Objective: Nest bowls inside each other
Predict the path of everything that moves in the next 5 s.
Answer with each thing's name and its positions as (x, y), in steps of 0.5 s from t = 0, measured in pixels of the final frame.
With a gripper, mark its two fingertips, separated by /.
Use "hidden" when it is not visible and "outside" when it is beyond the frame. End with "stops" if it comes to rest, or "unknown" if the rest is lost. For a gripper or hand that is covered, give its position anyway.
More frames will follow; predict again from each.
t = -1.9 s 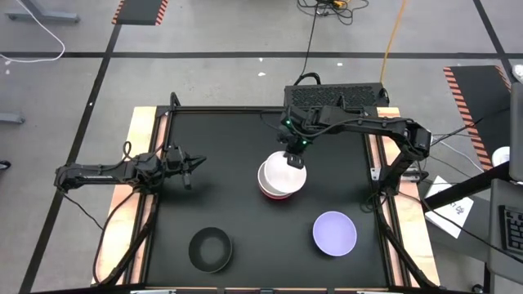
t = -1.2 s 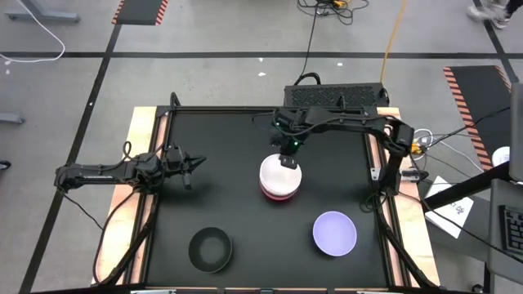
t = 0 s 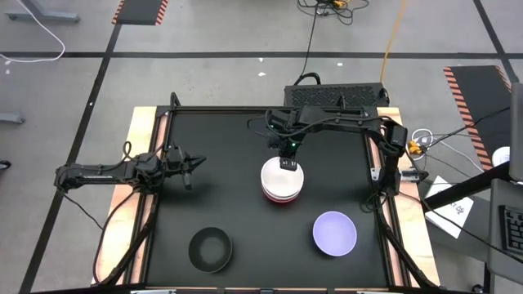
left gripper: (207, 158)/(207, 158) (207, 158)/(207, 158) (207, 158)/(207, 158) (207, 158)/(207, 158) (207, 159)/(207, 159) (207, 159)/(207, 159) (207, 159)/(207, 159) (207, 160)/(207, 160) (207, 169)/(207, 169) (204, 191)/(204, 191) (202, 206)/(202, 206)
right gripper: (281, 163)/(280, 158) (282, 162)/(277, 158) (282, 162)/(275, 157) (284, 158)/(273, 154) (296, 160)/(290, 155) (315, 164)/(319, 160) (320, 161)/(324, 160) (321, 164)/(322, 163) stops

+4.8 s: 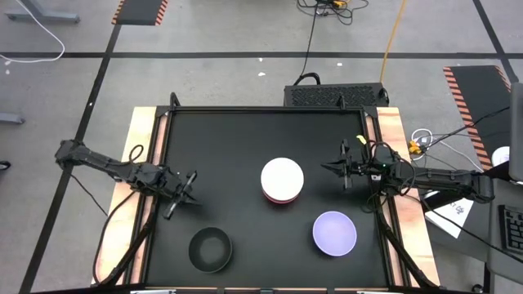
black bowl: (210, 250) (210, 250) (210, 250) (210, 250) (210, 250) (210, 250) (210, 250) (210, 250) (207, 249) (205, 247) (204, 236)
left gripper: (202, 204)/(202, 204) (202, 210)/(202, 210) (201, 212)/(202, 212) (197, 214)/(202, 210) (195, 227)/(206, 213) (199, 234)/(214, 218) (200, 238)/(212, 223) (204, 238)/(212, 226) (205, 235)/(210, 228) (206, 231)/(209, 227) (207, 217)/(209, 214)

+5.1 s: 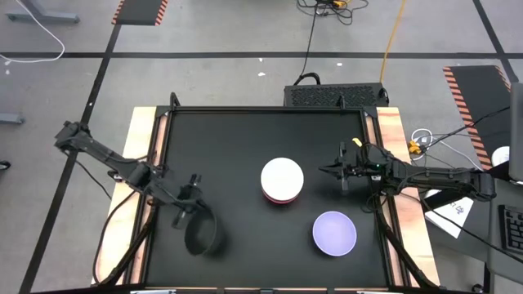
black bowl: (203, 234) (208, 229) (217, 216) (236, 201) (256, 186) (276, 171) (275, 171) (275, 171) (277, 175) (279, 178) (281, 181)
left gripper: (207, 214)/(208, 212) (206, 207)/(208, 206) (211, 195)/(212, 194) (233, 181)/(234, 179) (255, 167)/(256, 165) (277, 153)/(279, 150) (274, 156)/(275, 153) (272, 159)/(273, 156) (274, 162)/(275, 159) (276, 166)/(277, 162) (278, 169)/(279, 165)

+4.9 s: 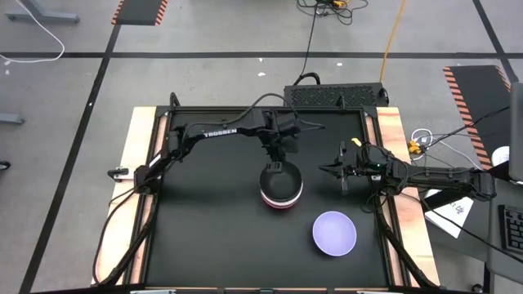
left gripper: (278, 168)/(279, 165) (280, 170)/(283, 164) (274, 163)/(286, 161) (241, 154)/(256, 152) (229, 150)/(240, 148) (224, 147)/(229, 146) (217, 144)/(218, 143) (207, 139)/(207, 138) (197, 135)/(197, 134) (191, 134)/(191, 134) (186, 134)/(186, 133)

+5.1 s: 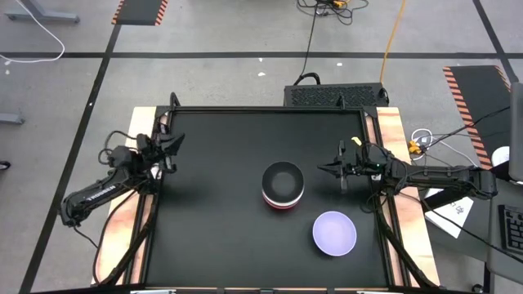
left gripper: (185, 134)/(185, 133) (193, 143)/(193, 142) (200, 152)/(200, 151) (205, 157)/(205, 156) (205, 154)/(205, 153) stops

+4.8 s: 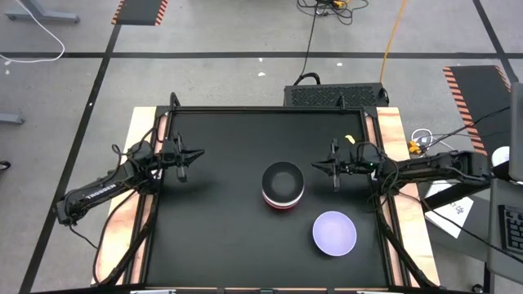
right gripper: (311, 164)/(312, 163) (312, 177)/(310, 172) (314, 189)/(309, 178) (329, 199)/(322, 187) (336, 214)/(331, 202) (334, 225)/(330, 211) (333, 225)/(329, 212) (330, 225)/(328, 211) (330, 221)/(328, 211) (332, 218)/(329, 213) (333, 217)/(331, 214)

